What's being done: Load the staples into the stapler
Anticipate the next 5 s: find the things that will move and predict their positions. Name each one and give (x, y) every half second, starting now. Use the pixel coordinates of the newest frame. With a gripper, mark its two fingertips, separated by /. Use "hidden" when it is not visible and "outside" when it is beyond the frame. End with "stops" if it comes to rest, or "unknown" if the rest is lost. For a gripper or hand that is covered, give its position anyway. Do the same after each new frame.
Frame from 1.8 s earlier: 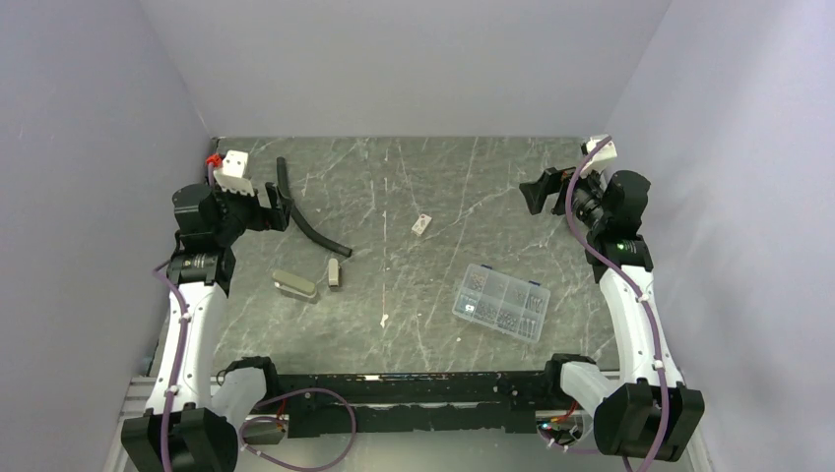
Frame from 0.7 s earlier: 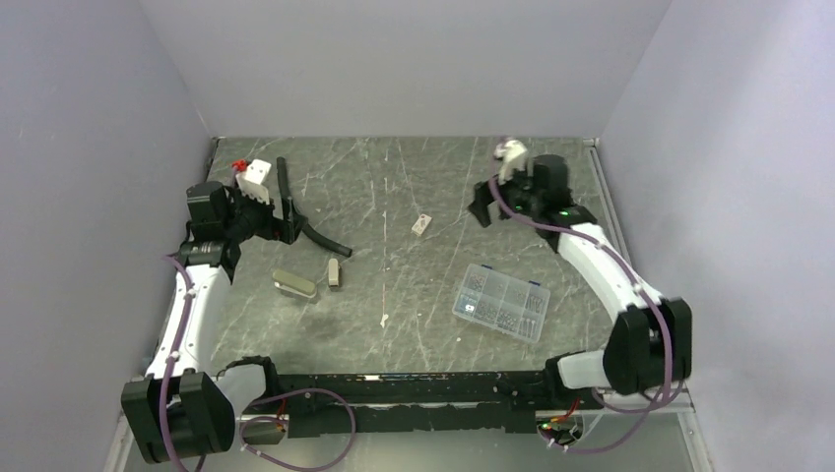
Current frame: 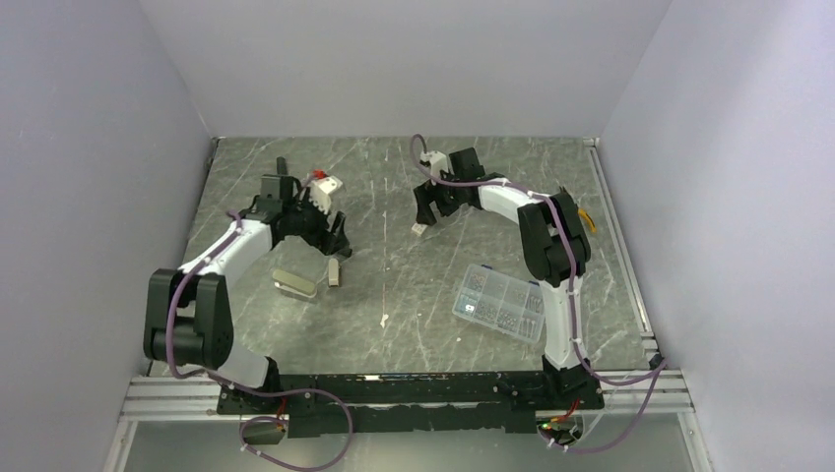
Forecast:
white staple box sleeve: (421, 224) (418, 227) (419, 229) (419, 230) (418, 234) (415, 242) (421, 241) stops
robot's left gripper: (329, 226)/(348, 243) (358, 226)/(377, 242) (392, 218)/(406, 240) (407, 220)/(409, 242) (417, 230)/(416, 239) (410, 245)/(410, 248) (416, 241)/(417, 245) (417, 245)/(419, 250) stops
robot's right gripper: (417, 222)/(436, 208) (416, 238)/(429, 232) (444, 227)/(458, 225) (451, 230)/(465, 228) (450, 233)/(464, 232) (444, 227)/(453, 228) (432, 236)/(439, 237) (432, 242)/(437, 243) (432, 244)/(436, 246) stops

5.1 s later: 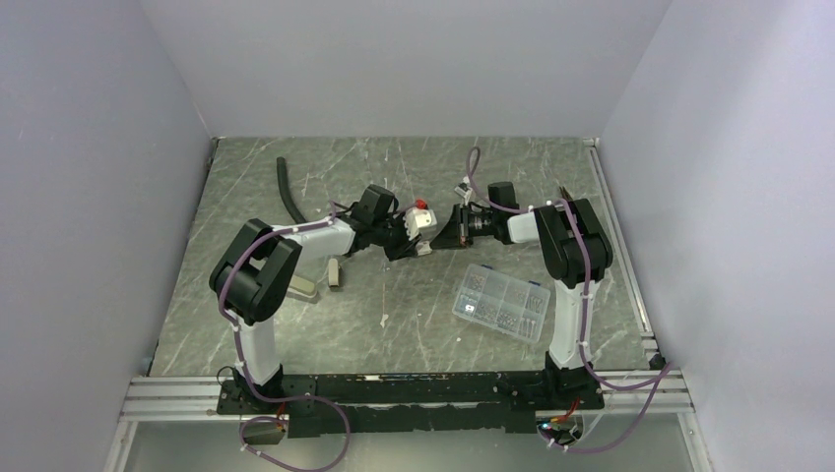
robot's right gripper: (429, 246)/(430, 246) (431, 251)/(432, 251) (438, 242)/(442, 246) (430, 240)/(433, 243) (431, 242)/(433, 244) (432, 243)/(433, 245) (432, 244)/(433, 245) (433, 246)/(433, 247) (435, 252)/(435, 252) (444, 242)/(447, 245) (438, 240)/(440, 243)

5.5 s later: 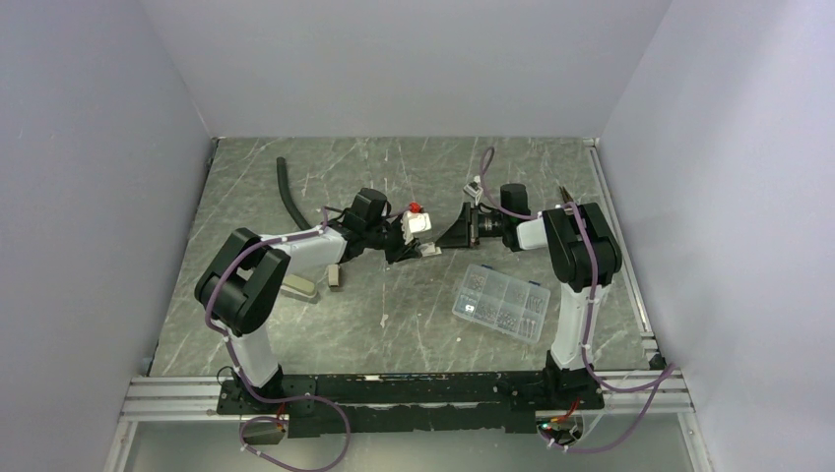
robot's right gripper: (436, 243)/(437, 245) (436, 248)/(437, 249) (436, 251)/(436, 251) (437, 256)/(438, 256) (439, 256)/(439, 256) (440, 256)/(440, 256) (441, 256)/(441, 256) (442, 257)/(442, 257) (449, 253)/(450, 253) (452, 251)/(452, 251) (455, 245)/(457, 245)

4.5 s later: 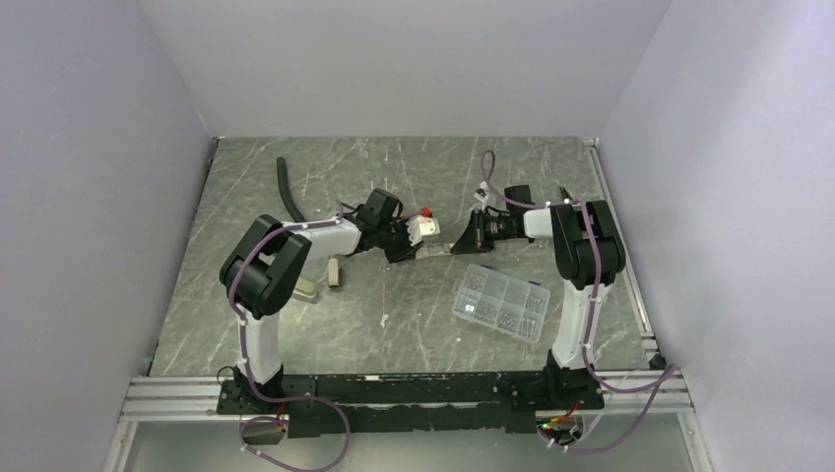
white staple box sleeve: (420, 252) (416, 247) (411, 239) (407, 233) (407, 233) (407, 233) (407, 233) (407, 233) (407, 233) hidden hidden
small beige stapler: (334, 272) (334, 272) (334, 272) (334, 272) (334, 272) (334, 272) (335, 272) (369, 259) (406, 244) (412, 246) (414, 246)
robot's left gripper: (413, 250)/(414, 257) (407, 245)/(409, 252) (401, 225)/(405, 243) (391, 221)/(400, 249) (337, 238)/(358, 264) (316, 268)/(337, 283) (334, 273)/(343, 279) (354, 267)/(359, 273) (403, 247)/(405, 255) (411, 246)/(413, 254) (412, 248)/(414, 257)
robot's right gripper: (452, 251)/(452, 251) (455, 244)/(457, 245) (457, 236)/(463, 237) (464, 219)/(472, 217) (465, 227)/(477, 219) (470, 237)/(482, 227) (470, 240)/(482, 231) (454, 248)/(463, 235) (420, 247)/(428, 233) (417, 250)/(422, 243) (417, 250)/(421, 242)

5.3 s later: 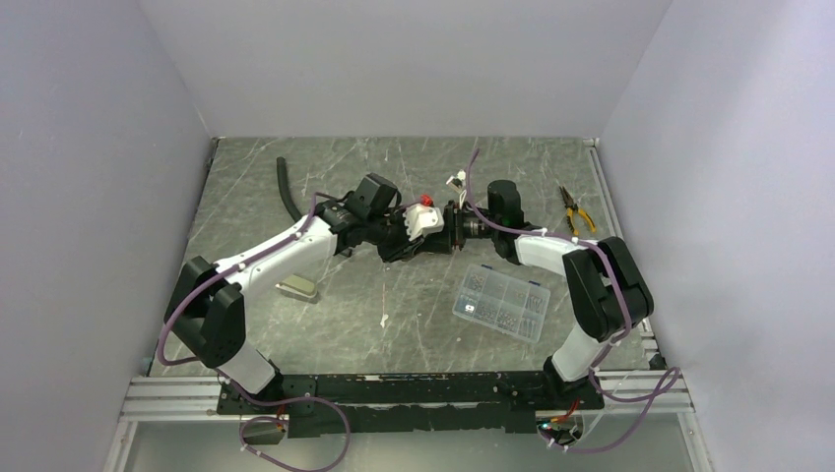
small beige stapler: (415, 245) (417, 245) (417, 246) (421, 243) (423, 242) (424, 241) (423, 240) (419, 243) (415, 246) (389, 257) (365, 266)
robot's left gripper: (411, 247)/(413, 256) (412, 245)/(413, 254) (414, 245)/(415, 254) (420, 239)/(422, 250) (425, 232)/(428, 251) (427, 233)/(429, 248) (428, 240)/(428, 244) (406, 242)/(407, 248) (396, 244)/(397, 253) (362, 236)/(368, 262) (283, 243)/(296, 271)
robot's right gripper: (417, 247)/(421, 242) (420, 245)/(422, 244) (424, 248)/(426, 247) (429, 242)/(431, 241) (429, 241)/(432, 240) (430, 244)/(433, 243) (434, 244)/(436, 243) (436, 245)/(438, 244) (433, 246)/(435, 245) (420, 251)/(424, 250) (379, 263)/(383, 263)

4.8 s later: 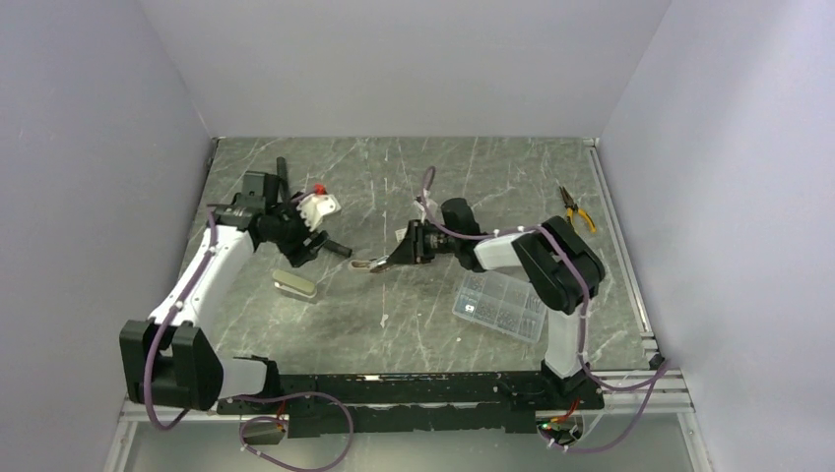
olive green stapler: (295, 286) (295, 286) (297, 286) (301, 287) (330, 304) (337, 301) (340, 295) (345, 288) (368, 274) (390, 261) (406, 252)
robot's left gripper: (303, 231)/(317, 256) (266, 252)/(274, 278) (277, 255)/(278, 286) (289, 277)/(288, 284) (340, 293)/(340, 293) (334, 294)/(331, 324) (318, 295)/(323, 325) (331, 282)/(334, 301) (375, 255)/(376, 275) (388, 245)/(389, 265) (393, 242)/(393, 265)
robot's right gripper: (388, 260)/(392, 260) (375, 264)/(380, 264) (375, 268)/(386, 266) (386, 265)/(397, 257) (431, 251)/(439, 240) (442, 259)/(450, 246) (442, 261)/(449, 248) (433, 256)/(440, 243) (413, 250)/(416, 239) (404, 262)/(408, 253) (407, 257)/(408, 255)

